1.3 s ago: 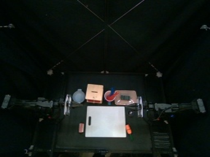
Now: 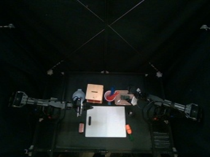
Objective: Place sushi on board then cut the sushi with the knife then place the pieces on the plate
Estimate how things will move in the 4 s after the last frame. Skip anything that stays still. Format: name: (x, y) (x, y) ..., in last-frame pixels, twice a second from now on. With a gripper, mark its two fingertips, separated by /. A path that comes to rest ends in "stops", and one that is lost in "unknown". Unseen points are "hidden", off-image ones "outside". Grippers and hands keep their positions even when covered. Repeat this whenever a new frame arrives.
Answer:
dark green sushi roll: (125, 98) (125, 98) (125, 98) (125, 98) (125, 98) (126, 97) (125, 97) (123, 103) (120, 108)
right gripper: (126, 101)/(126, 103) (126, 97)/(125, 102) (126, 96)/(125, 102) (126, 96)/(125, 101) (126, 96)/(125, 100) (127, 96)/(126, 99) (126, 96)/(125, 100) (122, 101)/(123, 105) (118, 106)/(120, 109)

